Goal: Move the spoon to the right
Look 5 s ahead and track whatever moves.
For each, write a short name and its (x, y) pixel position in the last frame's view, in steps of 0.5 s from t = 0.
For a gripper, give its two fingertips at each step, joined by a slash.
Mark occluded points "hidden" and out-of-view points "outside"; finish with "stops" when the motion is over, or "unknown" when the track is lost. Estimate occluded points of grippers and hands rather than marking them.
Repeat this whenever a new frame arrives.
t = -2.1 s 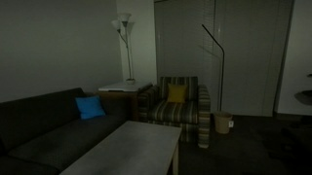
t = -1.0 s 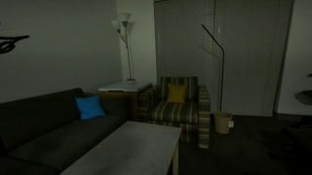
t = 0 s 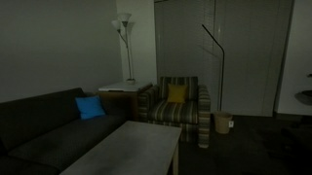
black robot gripper: outside outside (22, 122)/(0, 125) (25, 136)/(0, 141) (29, 159)/(0, 166) outside outside outside outside outside outside

